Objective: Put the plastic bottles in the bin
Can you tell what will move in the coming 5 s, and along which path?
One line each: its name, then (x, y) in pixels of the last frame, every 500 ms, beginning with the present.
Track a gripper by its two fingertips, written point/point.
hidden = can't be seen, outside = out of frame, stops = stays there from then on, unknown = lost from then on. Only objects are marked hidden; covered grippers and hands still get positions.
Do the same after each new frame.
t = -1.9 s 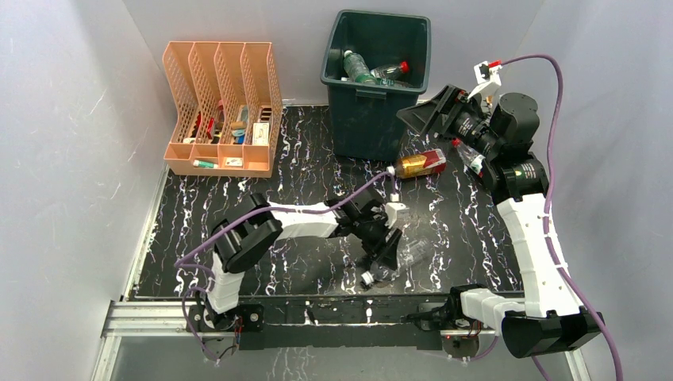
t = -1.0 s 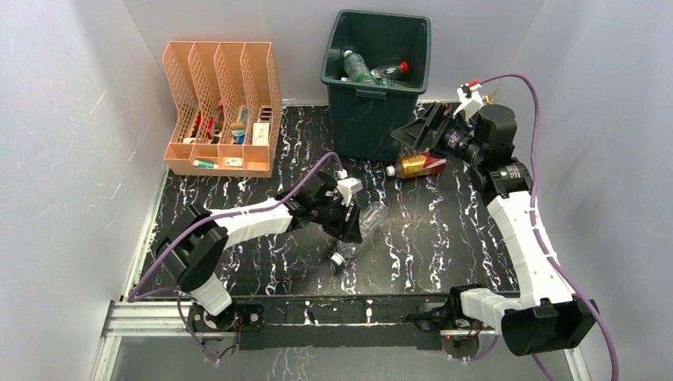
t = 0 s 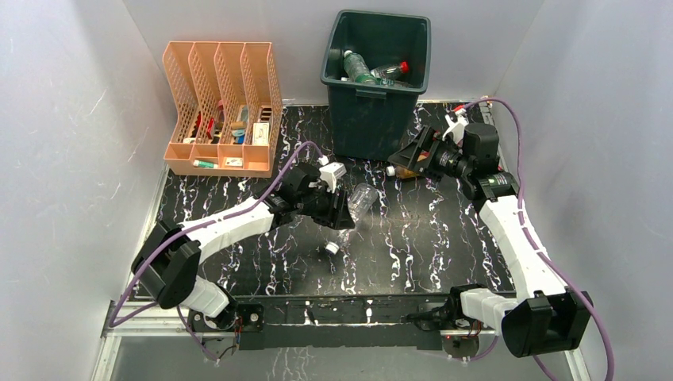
clear bottle with white cap: (352, 215) (356, 206) (359, 198) (363, 192) (367, 178) (376, 155) (388, 94) (406, 45) (406, 39) (399, 48) (400, 50)
robot's left gripper: (342, 220)/(353, 224) (341, 219)/(352, 222) (347, 213)/(357, 216) (354, 203)/(363, 206) (356, 200)/(367, 202) (346, 199)/(364, 204) (331, 201)/(350, 208) (332, 208)/(352, 213) (341, 215)/(360, 218) (347, 222)/(365, 224) (349, 226)/(366, 227)
robot's right gripper: (390, 157)/(408, 166) (388, 159)/(406, 167) (384, 164)/(400, 173) (370, 175)/(385, 185) (360, 179)/(373, 187) (365, 173)/(377, 179) (378, 114)/(394, 116) (383, 44)/(398, 47) (417, 18)/(427, 25) (402, 31)/(412, 35) (401, 34)/(413, 36)

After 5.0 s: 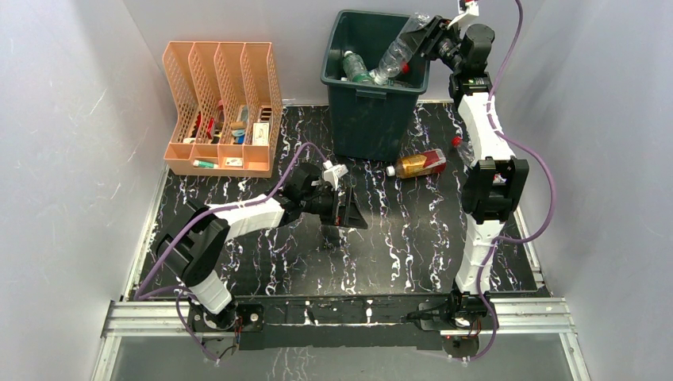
clear bottle with white cap: (401, 49) (393, 59) (397, 65) stops
robot's right gripper: (401, 35)/(414, 37) (390, 36)/(411, 38) (410, 27)/(435, 34) (449, 53)/(477, 69) (443, 120)/(468, 138) (432, 131)/(454, 149) (428, 139)/(448, 157) (424, 152)/(443, 170) (417, 163)/(435, 181) (418, 149)/(434, 168) (420, 151)/(436, 168)

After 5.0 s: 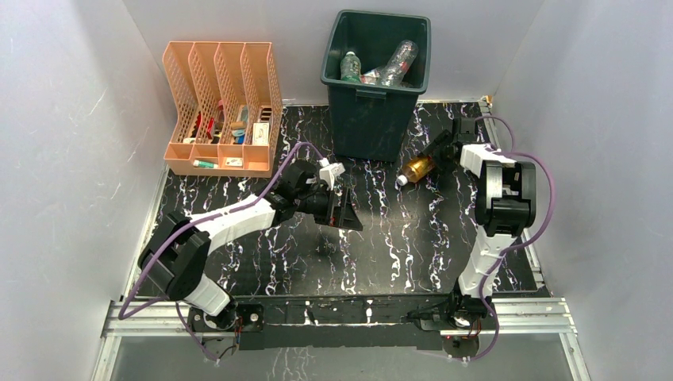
amber drink bottle: (422, 166) (416, 181) (386, 204) (377, 189) (371, 169) (365, 125) (362, 64) (389, 32) (394, 40) (390, 54) (381, 59)
robot's left gripper: (344, 224)/(362, 227) (344, 223)/(362, 226) (342, 220)/(361, 224) (339, 208)/(358, 213) (345, 215)/(359, 220) (344, 218)/(358, 223) (343, 219)/(357, 224) (345, 217)/(359, 222) stops
robot's right gripper: (421, 157)/(433, 169) (414, 168)/(428, 180) (378, 194)/(395, 202) (366, 196)/(385, 201) (363, 157)/(384, 159) (355, 103)/(376, 103) (353, 34)/(376, 35) (395, 9)/(413, 15) (393, 25)/(415, 31) (390, 28)/(414, 33) (413, 23)/(441, 28)

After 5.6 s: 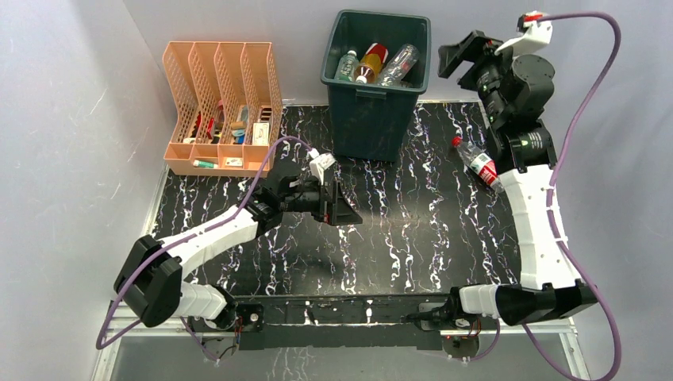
red-label bottle with red cap: (478, 164) (478, 164) (478, 164) (478, 165) (477, 165) (477, 165) (477, 165) (473, 170) (469, 179) (464, 187) (463, 190)
robot's left gripper: (348, 214)/(362, 220) (346, 218)/(360, 224) (350, 230)/(366, 237) (351, 232)/(367, 239) (351, 233)/(368, 240) (353, 236)/(369, 244) (351, 236)/(368, 245) (352, 236)/(369, 244) (353, 236)/(370, 245) (354, 239)/(371, 249) (353, 242)/(371, 253)
robot's right gripper: (443, 47)/(477, 56) (471, 103)/(500, 119) (481, 127)/(505, 144) (477, 143)/(500, 158) (469, 154)/(493, 169) (455, 153)/(479, 165) (468, 121)/(491, 133) (468, 151)/(491, 164) (457, 156)/(480, 172) (454, 159)/(479, 173) (451, 168)/(475, 183)

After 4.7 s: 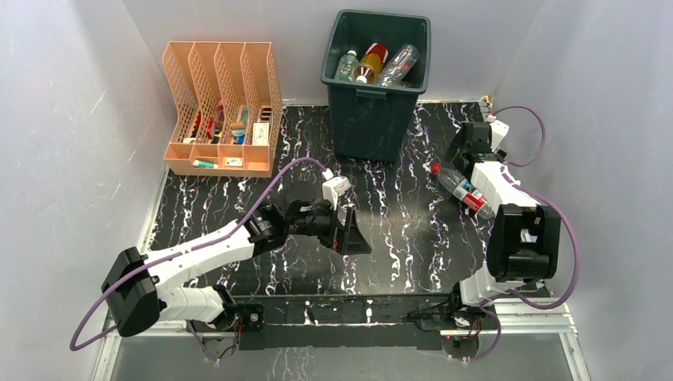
red-label bottle with red cap: (463, 190) (463, 190) (461, 190) (462, 192) (465, 195) (447, 195) (432, 193) (418, 194) (410, 189) (410, 158) (411, 102)
dark green bin: (374, 84) (374, 84) (374, 84) (374, 84) (374, 84) (374, 84) (374, 84) (374, 84) (374, 84) (370, 84) (361, 85)
robot's left gripper: (354, 239)/(371, 249) (353, 242)/(371, 253) (355, 246)/(373, 257) (355, 251)/(374, 263) (355, 252)/(374, 264) (355, 252)/(374, 264) (338, 234)/(361, 239) (331, 213)/(353, 212) stops
robot's right gripper: (454, 159)/(479, 173) (451, 168)/(475, 183) (445, 170)/(470, 183) (465, 169)/(488, 185) (456, 177)/(479, 195) (434, 183)/(456, 197) (430, 194)/(450, 204) (417, 193)/(435, 200) (399, 202)/(419, 206) (397, 189)/(417, 193) (408, 128)/(431, 132)

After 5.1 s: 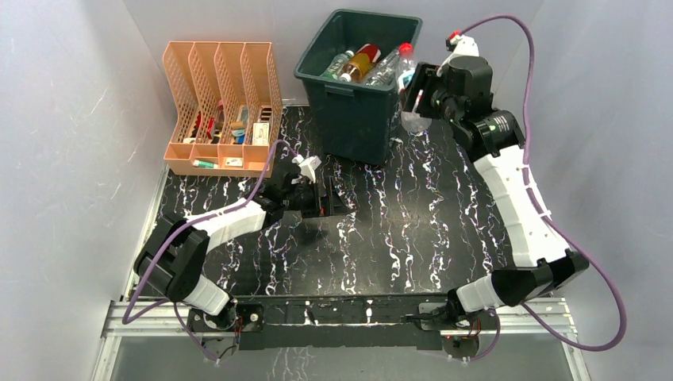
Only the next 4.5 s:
clear bottle with white cap: (385, 69) (390, 75) (396, 80) stops
red-label bottle with red cap: (411, 91) (408, 66) (404, 42) (398, 43) (394, 62) (384, 69) stops
robot's left gripper: (329, 213)/(349, 211) (329, 213)/(349, 211) (329, 213)/(349, 210) (330, 213)/(349, 211) (330, 212)/(350, 210) (326, 196)/(349, 196) (292, 174)/(322, 175) (273, 207)/(302, 210) (247, 195)/(277, 197) (227, 197)/(255, 196)
robot's right gripper: (401, 95)/(424, 99) (404, 82)/(427, 85) (397, 49)/(417, 53) (387, 50)/(404, 55) (384, 47)/(408, 52) (387, 56)/(411, 61) (412, 92)/(441, 93) (427, 174)/(457, 180) (439, 184)/(467, 191) (442, 181)/(470, 189)

